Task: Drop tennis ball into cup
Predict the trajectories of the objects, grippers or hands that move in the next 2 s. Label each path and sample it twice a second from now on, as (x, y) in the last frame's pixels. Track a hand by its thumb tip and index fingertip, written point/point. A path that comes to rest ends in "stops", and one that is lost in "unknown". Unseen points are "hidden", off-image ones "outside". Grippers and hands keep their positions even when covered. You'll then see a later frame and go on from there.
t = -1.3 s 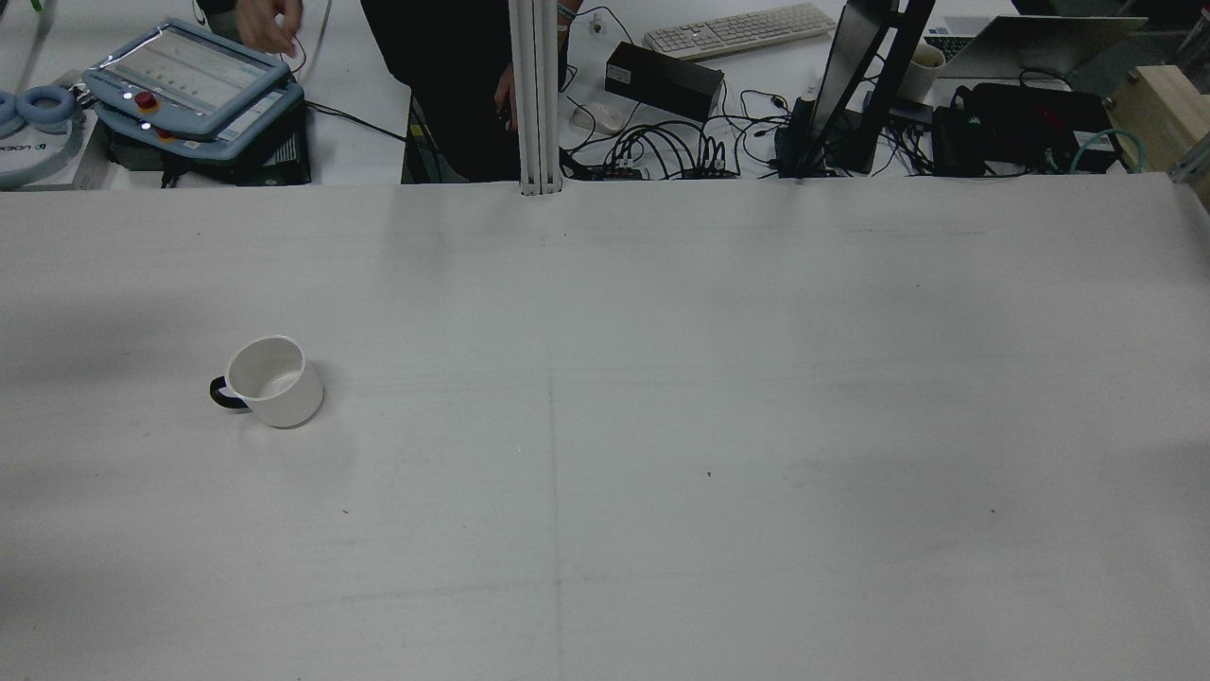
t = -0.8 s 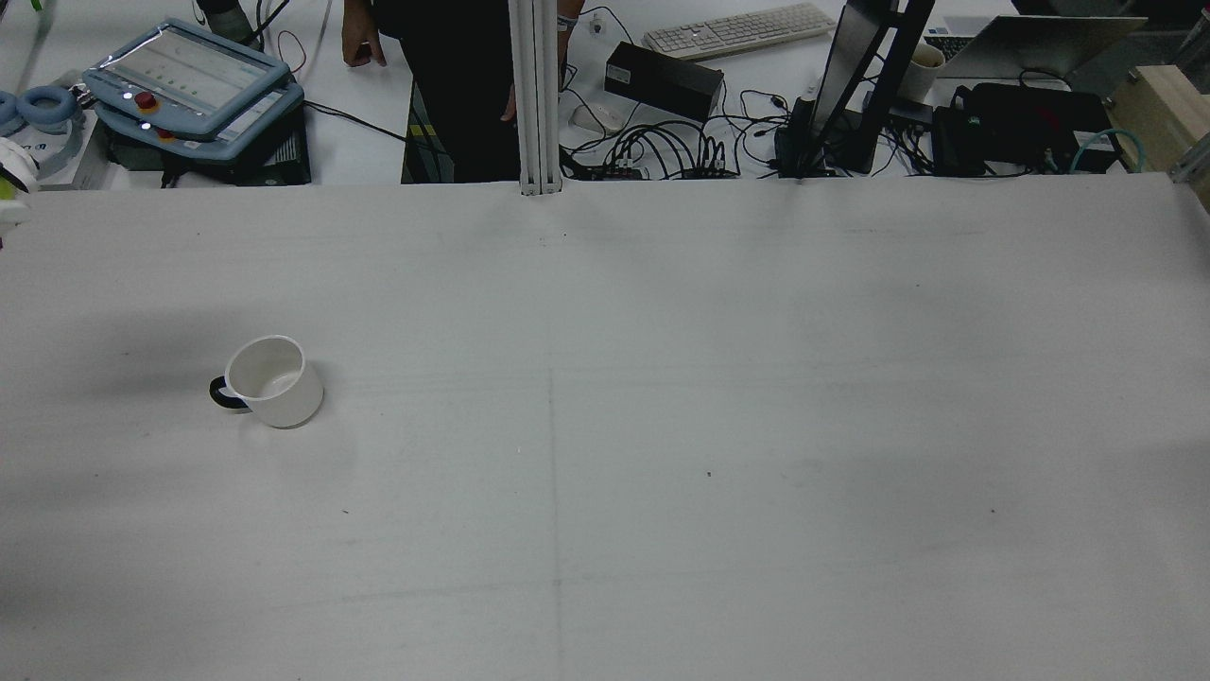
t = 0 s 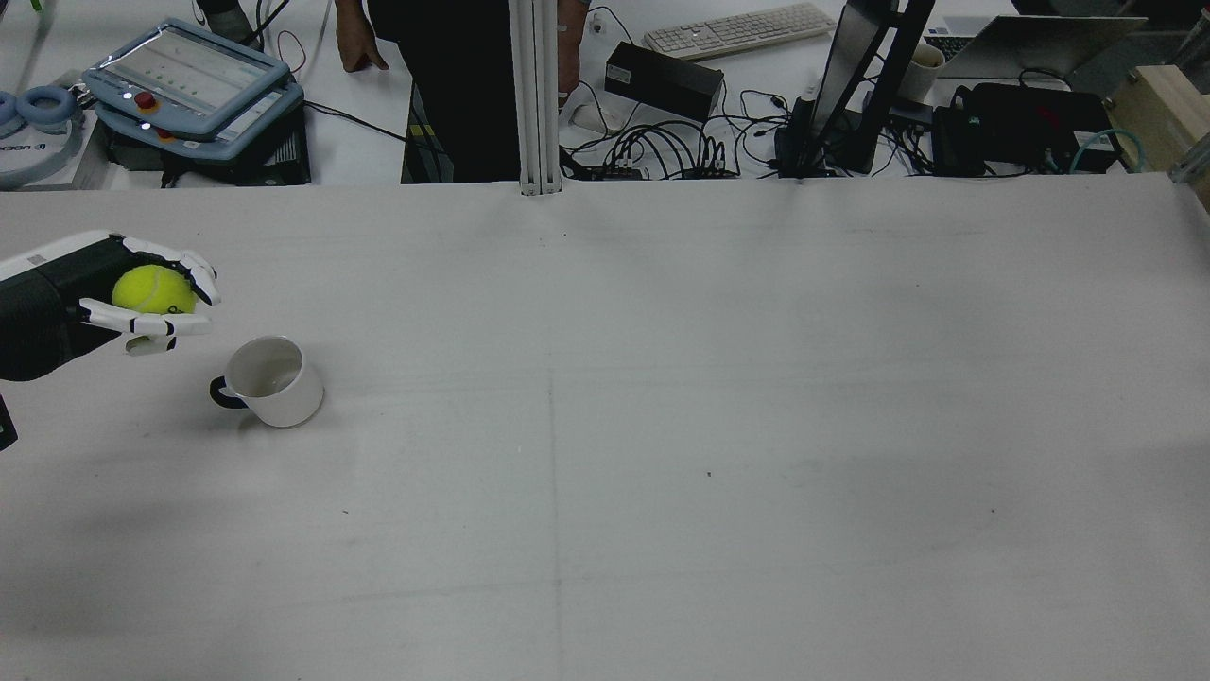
yellow tennis ball: (153, 297) (180, 306) (182, 306) (186, 309) (235, 351)
black and white robot hand: (208, 322)/(217, 301) (231, 333)/(241, 312) (229, 334)/(249, 306) (229, 324)/(250, 240) (226, 323)/(250, 223)

